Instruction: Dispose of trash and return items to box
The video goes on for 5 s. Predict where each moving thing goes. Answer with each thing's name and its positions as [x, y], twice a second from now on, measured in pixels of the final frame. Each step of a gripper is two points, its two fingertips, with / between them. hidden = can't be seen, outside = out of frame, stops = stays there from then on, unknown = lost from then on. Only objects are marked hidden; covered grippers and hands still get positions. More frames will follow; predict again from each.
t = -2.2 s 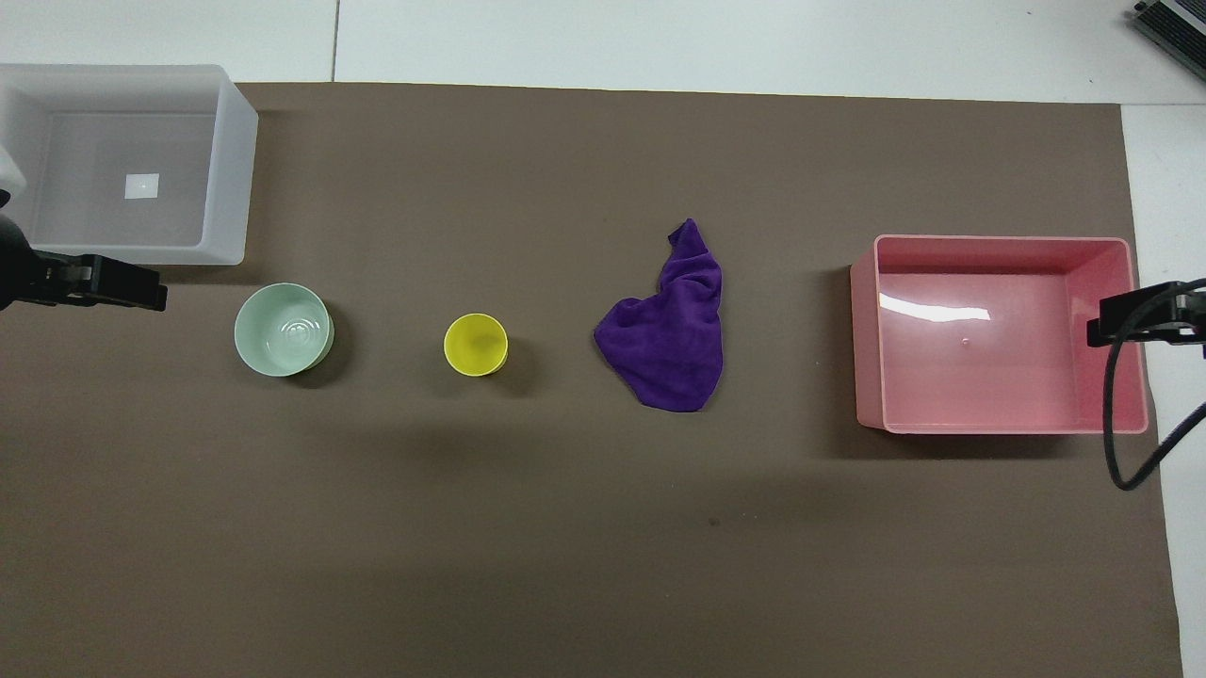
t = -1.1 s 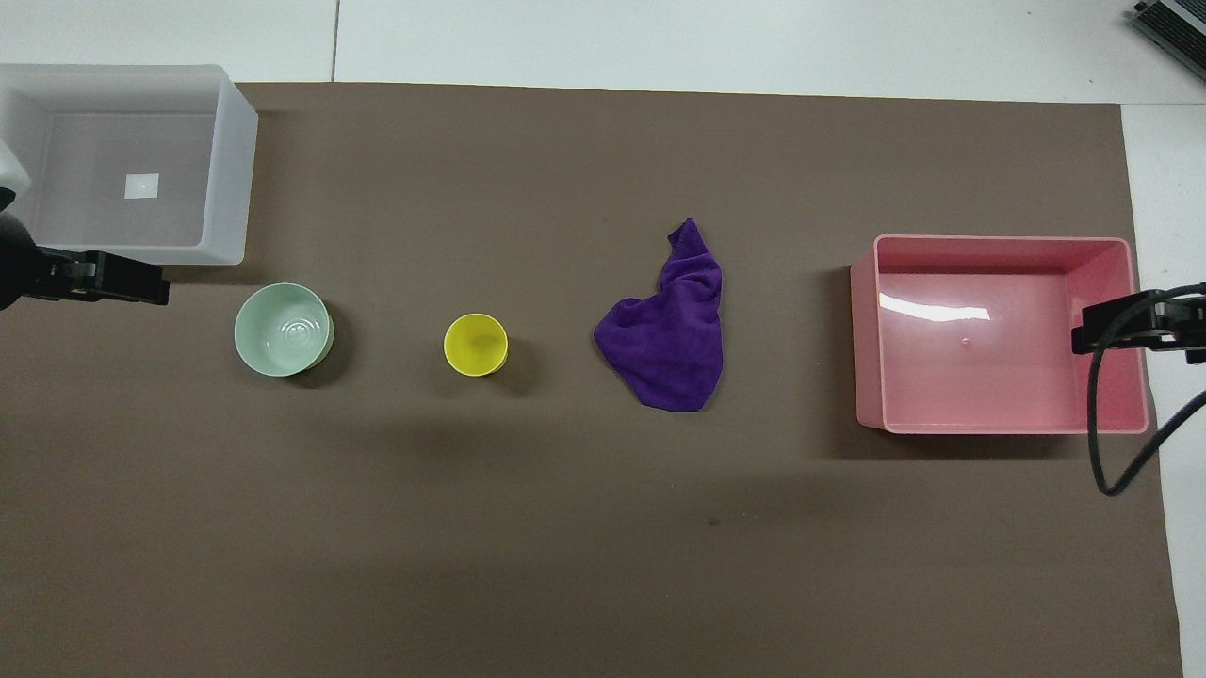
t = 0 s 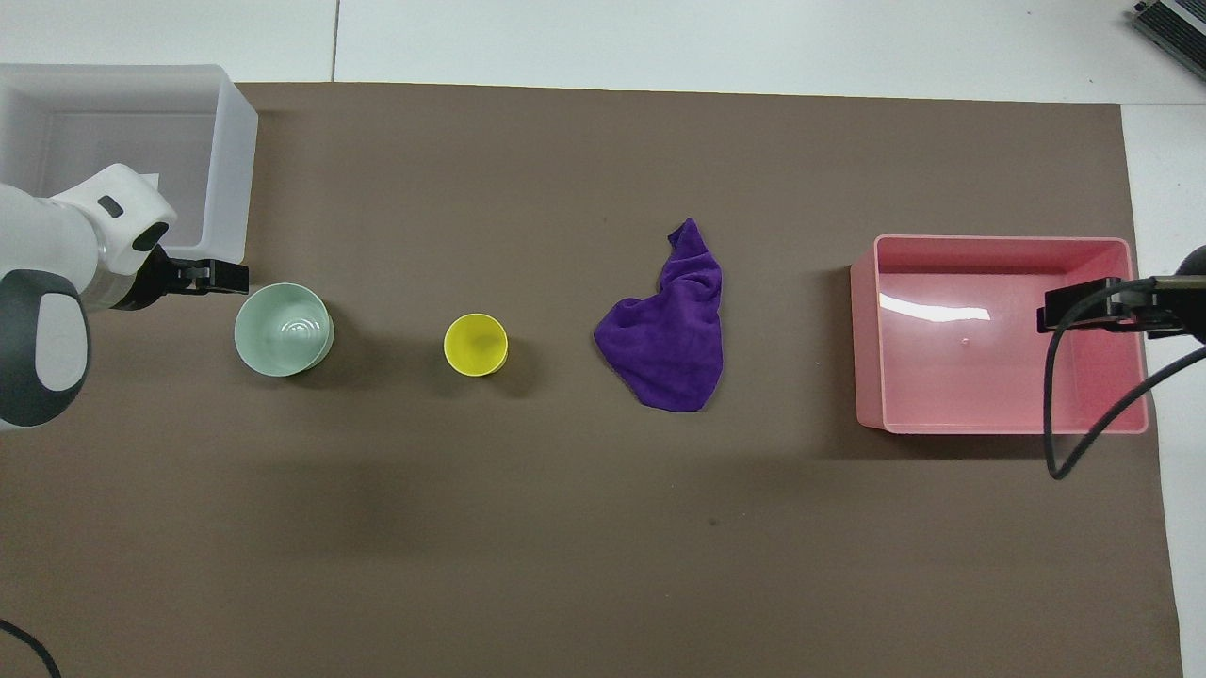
pale green bowl: [284, 330] [284, 330] [275, 315] [225, 264] [167, 201] [126, 146] [130, 146] [135, 158] stops
purple cloth: [669, 330] [669, 330] [669, 330] [669, 330] [669, 329] [669, 328] [671, 325] [688, 322] [744, 322] [853, 317] [975, 315]
robot's left gripper: [238, 281]/[162, 283] [273, 309]/[209, 311] [249, 314]/[244, 315] [171, 257]/[168, 257] [100, 178]/[97, 178] [76, 149]/[73, 150] [79, 154]/[77, 154] [92, 154]/[77, 157] [90, 127]/[23, 129] [247, 204]/[164, 199] [417, 299]/[343, 295]
robot's right gripper: [1146, 325]/[1042, 320] [1041, 281]/[947, 278] [922, 270]/[837, 270] [825, 269]/[751, 266] [734, 282]/[667, 280] [727, 300]/[663, 300] [708, 306]/[681, 305] [708, 298]/[703, 298] [765, 291]/[759, 290] [882, 283]/[876, 282] [1024, 278]/[1017, 277]

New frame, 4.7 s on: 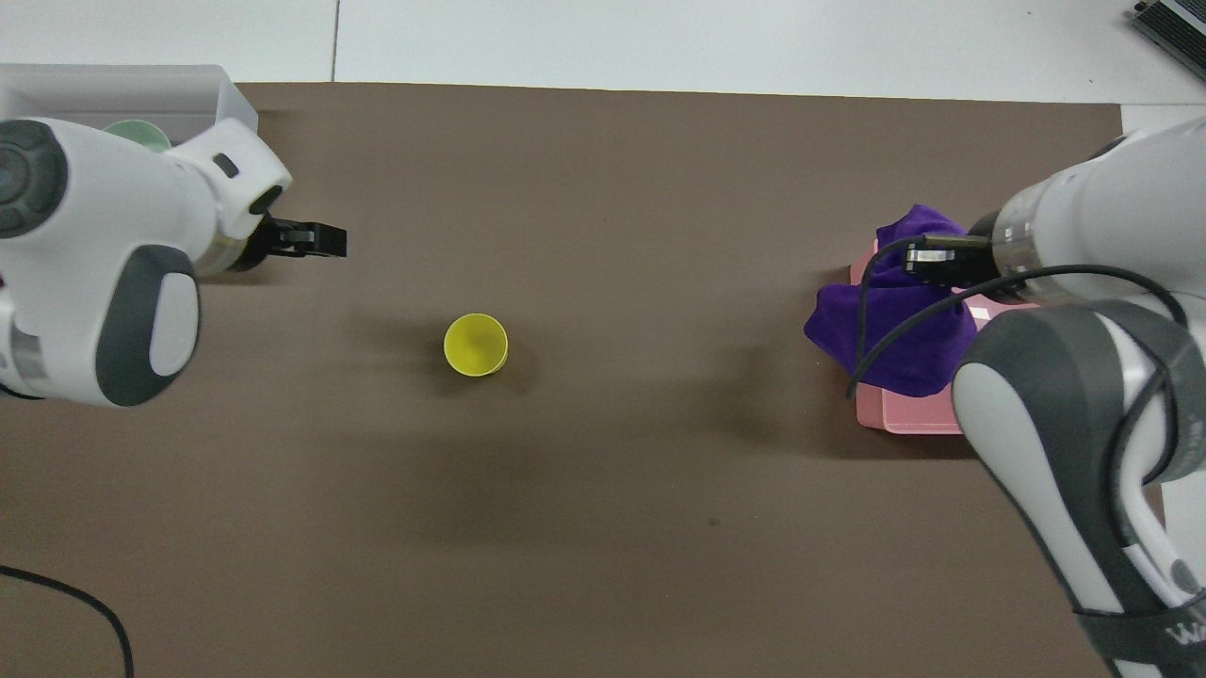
yellow cup: [475, 345] [475, 345] [475, 345] [450, 329] [342, 262] [211, 188] [125, 139] [108, 145] [122, 156] stops
purple cloth: [899, 313] [1022, 316] [995, 338] [966, 354] [939, 352] stops
robot's left gripper: [334, 244]/[256, 241] [449, 318]/[378, 314] [478, 345]/[418, 340] [432, 328]/[429, 328] [300, 253]/[298, 253] [160, 181]/[159, 181] [64, 130]/[62, 130] [55, 143]/[54, 143] [86, 157]/[79, 159] [84, 130]/[18, 142] [127, 168]/[42, 170]
robot's right gripper: [939, 277]/[932, 276] [1063, 285]/[1057, 285] [1048, 314]/[1042, 313] [990, 332]/[985, 331] [977, 325]/[941, 322] [1034, 315]/[953, 307] [1121, 316]/[1024, 305] [1201, 342]/[1090, 328] [1195, 342]/[1086, 331] [1169, 351]/[1065, 340] [1169, 354]/[1064, 346]

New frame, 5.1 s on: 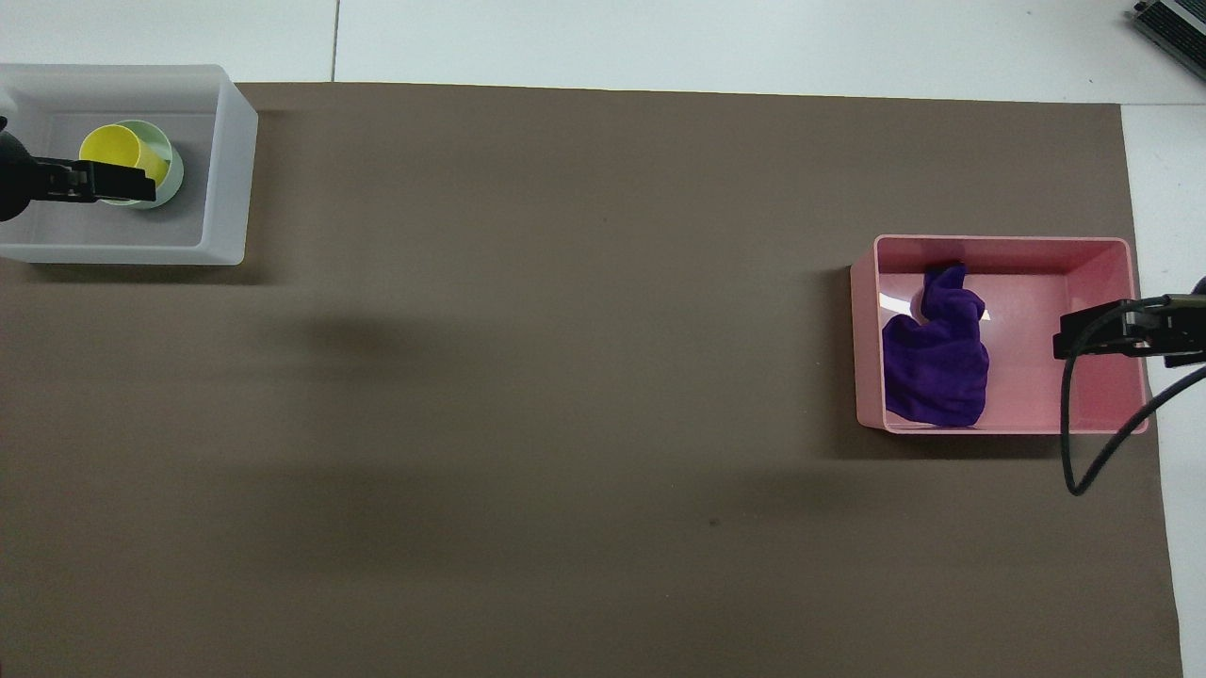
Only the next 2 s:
robot's left gripper: [140, 184]/[53, 183] [196, 260]/[102, 246] [157, 273]/[51, 252] [155, 279]/[52, 259] [133, 287]/[29, 271]

